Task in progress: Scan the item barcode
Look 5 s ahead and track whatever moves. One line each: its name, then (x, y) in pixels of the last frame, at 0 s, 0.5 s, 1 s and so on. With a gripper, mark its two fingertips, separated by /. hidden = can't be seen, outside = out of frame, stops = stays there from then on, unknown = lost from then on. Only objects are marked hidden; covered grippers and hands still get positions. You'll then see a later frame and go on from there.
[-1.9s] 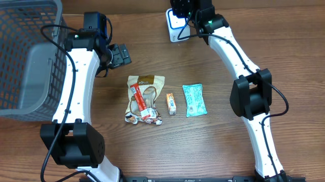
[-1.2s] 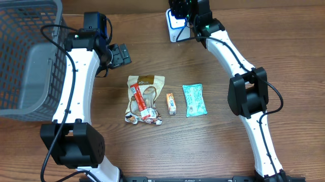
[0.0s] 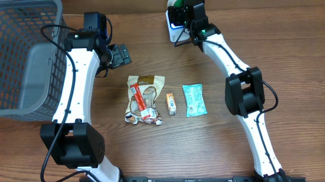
jar with green lid: (176, 3) hidden hidden (256, 74) (258, 78) stops
teal packet: (194, 100) (194, 100) (194, 100) (194, 100) (194, 100) (194, 100) (194, 100) (197, 97) (199, 94) stops
robot's left gripper: (102, 69)/(126, 60) (102, 69)/(126, 60) (102, 69)/(126, 60) (102, 69)/(126, 60) (102, 69)/(126, 60) (102, 69)/(126, 60) (102, 69)/(126, 60) (102, 69)/(126, 60) (105, 64)/(128, 55) (162, 65)/(165, 65) (190, 87)/(190, 87)
robot's right gripper: (171, 8)/(184, 7) outside (238, 39)/(255, 43) (248, 79)/(263, 84) (250, 66)/(272, 73) (224, 56)/(241, 58) (196, 90)/(210, 89) (207, 90)/(219, 90) (214, 78)/(229, 79) (219, 71)/(234, 74) (214, 77)/(228, 79)

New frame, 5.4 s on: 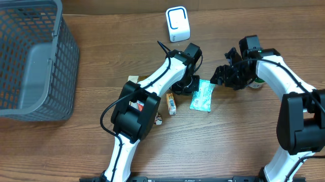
teal packet: (202, 96) (202, 96) (202, 96) (201, 96) (201, 96) (200, 95) (201, 94) (204, 84) (202, 77) (189, 44) hidden
robot's left gripper: (191, 95)/(191, 95) (189, 94)/(189, 94) (192, 99)/(198, 99) (191, 99)/(197, 99) (191, 99)/(196, 99) (191, 98)/(196, 99) (189, 97)/(193, 97) (157, 55)/(162, 54) (93, 51)/(117, 45) (77, 54)/(103, 46) (77, 54)/(103, 46)
robot's right gripper: (212, 82)/(225, 84) (211, 84)/(224, 86) (211, 84)/(224, 87) (210, 86)/(222, 89) (207, 84)/(215, 88) (203, 88)/(208, 91) (205, 90)/(206, 91) (209, 79)/(209, 79) (206, 74)/(207, 74) (192, 28)/(193, 28) outside

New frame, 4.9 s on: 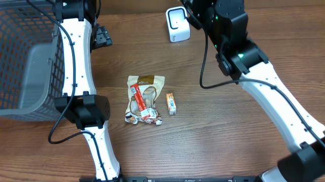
teal packet: hidden hidden hidden hidden hidden hidden (175, 5) (174, 11) hidden (214, 60) (222, 79)
robot's right gripper: outside outside outside outside (183, 2)/(183, 2) (180, 6)/(180, 6) (178, 8)/(178, 8) (173, 13)/(173, 13) (176, 12)/(176, 12) (208, 36)/(208, 36) (228, 77)/(228, 77)

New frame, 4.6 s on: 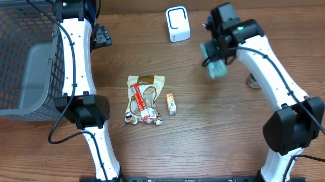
teal packet: (214, 60) (225, 86) (228, 89) (228, 89) (229, 89) (237, 87) stops
robot's right gripper: (216, 53)/(216, 53) (227, 80)/(230, 80) (222, 80)/(235, 79) (214, 84)/(222, 83) (214, 89)/(221, 88) (211, 93)/(219, 92) (167, 101)/(180, 98) (165, 104)/(178, 99) (167, 105)/(177, 102) (175, 105)/(177, 105) (197, 92)/(199, 92)

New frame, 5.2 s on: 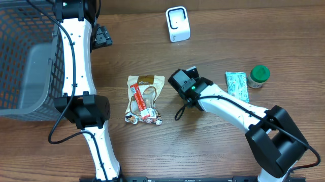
small orange pack: hidden hidden (197, 97) (197, 97) (197, 97) (197, 97) (197, 97) (197, 90) (197, 77) (199, 37) (194, 19)
robot's right gripper: (200, 94)/(202, 93) (192, 101)/(200, 98) (190, 93)/(199, 90) (204, 90)/(213, 89) (201, 99)/(207, 97) (199, 97)/(206, 95) (200, 96)/(205, 95) (202, 98)/(202, 98) (201, 74)/(201, 74) (203, 36)/(203, 36) (198, 8)/(198, 8)

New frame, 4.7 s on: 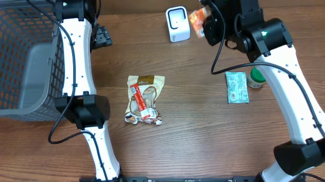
small orange pack: (200, 22) (190, 17) (180, 12) (174, 11) (174, 12) hidden hidden hidden (242, 92) stops
robot's right gripper: (206, 20)/(206, 20) (194, 4)/(194, 4) (183, 5)/(183, 5) (178, 13)/(178, 13) (178, 15)/(178, 15) (185, 12)/(185, 12) (239, 59)/(239, 59) (244, 86)/(246, 86) (237, 88)/(250, 88) (194, 68)/(205, 67) (132, 109)/(142, 102)

